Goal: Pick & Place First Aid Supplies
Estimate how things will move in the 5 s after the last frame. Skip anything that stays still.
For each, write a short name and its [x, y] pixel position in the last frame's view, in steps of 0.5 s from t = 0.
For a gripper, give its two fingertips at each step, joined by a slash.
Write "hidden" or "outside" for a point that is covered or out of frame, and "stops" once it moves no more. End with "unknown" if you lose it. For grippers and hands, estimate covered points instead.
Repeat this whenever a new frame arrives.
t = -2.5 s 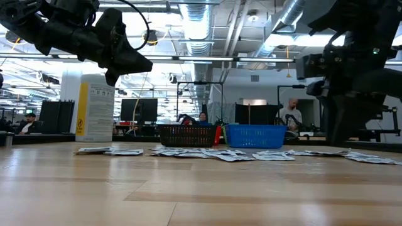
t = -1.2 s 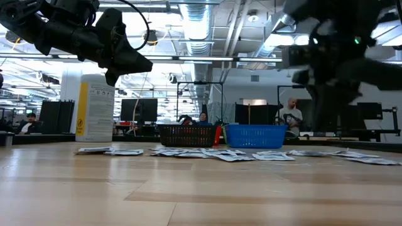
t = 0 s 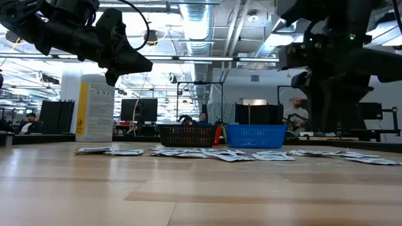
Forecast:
robot's right gripper: [325, 130]/[314, 128] [330, 148]/[320, 145] [335, 158]/[327, 155] [334, 159]/[334, 158] [309, 129]/[309, 129] [264, 100]/[264, 100] [261, 107]/[261, 107] [264, 110]/[262, 108] [292, 100]/[291, 100] [335, 120]/[329, 120] [349, 145]/[342, 143]

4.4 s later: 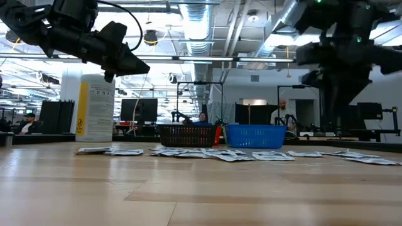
white wipe packet: [333, 153] [333, 153] [333, 153] [336, 153] [325, 144] [304, 128] [274, 111] hidden hidden hidden hidden
robot's right gripper: [330, 115]/[325, 115] [348, 144]/[341, 142] [352, 148]/[344, 147] [354, 149]/[346, 147] [357, 157]/[350, 156] [337, 135]/[337, 135] [276, 102]/[276, 102] [263, 118]/[262, 118] [256, 110]/[254, 108] [273, 118]/[267, 118] [291, 142]/[283, 142]

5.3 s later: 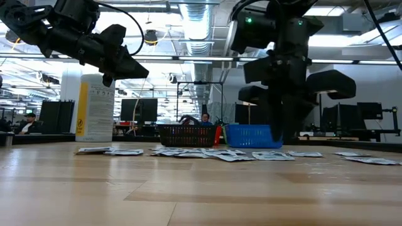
white wipe packet: [269, 153] [269, 153] [269, 152] [269, 149] [261, 136] [248, 114] [244, 105] hidden hidden hidden hidden
robot's left gripper: [147, 76]/[148, 74] [147, 76]/[148, 74] [147, 76]/[148, 74] [147, 76]/[148, 74] [147, 76]/[148, 74] [147, 76]/[148, 74] [147, 76]/[148, 74] [147, 76]/[148, 74] [144, 82]/[144, 79] [125, 97]/[124, 93] [98, 101]/[94, 95]
robot's right gripper: [286, 142]/[278, 141] [284, 150]/[277, 148] [288, 156]/[280, 154] [284, 154]/[284, 154] [274, 136]/[274, 136] [253, 109]/[253, 109] [252, 107]/[252, 107] [253, 110]/[251, 109] [253, 110]/[252, 108] [251, 107]/[249, 106] [245, 105]/[244, 104]

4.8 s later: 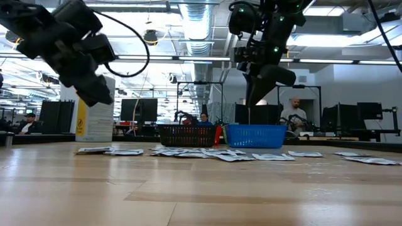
white wipe packet: [95, 149] [95, 149] [95, 149] [95, 149] [95, 149] [98, 150] [101, 149] [104, 129] [124, 50] [137, 6] [149, 3]
robot's left gripper: [111, 102]/[107, 97] [76, 95]/[71, 88] [84, 112]/[80, 109] [96, 140]/[93, 139] [103, 137]/[97, 138] [100, 151]/[95, 154] [99, 156]/[97, 157] [105, 136]/[105, 136] [132, 39]/[132, 37] outside outside
robot's right gripper: [251, 107]/[249, 106] [225, 92]/[224, 92] [228, 62]/[228, 64] [247, 43]/[249, 45] [249, 45]/[251, 47] [252, 47]/[253, 49] [252, 48]/[253, 49] [252, 47]/[253, 49] [219, 35]/[221, 36] outside outside

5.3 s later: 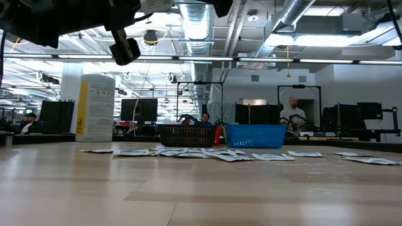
white wipe packet: [156, 2] hidden hidden hidden [189, 55] [235, 99] [246, 110] hidden hidden hidden hidden
robot's left gripper: outside outside outside outside outside [153, 15]/[152, 8] [154, 41]/[155, 36] [155, 62]/[157, 58] [148, 98]/[150, 96] [143, 107]/[143, 104] [139, 110]/[139, 107]
robot's right gripper: outside outside outside outside [198, 50]/[198, 50] [241, 94]/[241, 94] [250, 105]/[250, 105] [250, 112]/[250, 111] [249, 111]/[249, 109] [218, 89]/[217, 91] [219, 124]/[216, 123]

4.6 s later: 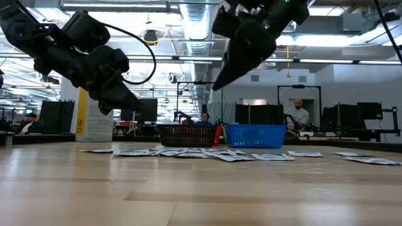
white wipe packet: [217, 152] [217, 152] [217, 152] [217, 152] [217, 152] [217, 152] [218, 151] [216, 147] [210, 124] [228, 110] [252, 115]
robot's right gripper: [216, 88]/[215, 90] [216, 125]/[213, 124] [204, 130]/[201, 129] [204, 135]/[200, 135] [203, 142]/[199, 142] [208, 149]/[204, 149] [210, 154]/[207, 154] [209, 151]/[209, 151] [199, 120]/[199, 120] [221, 106]/[221, 106] [245, 113]/[245, 113]

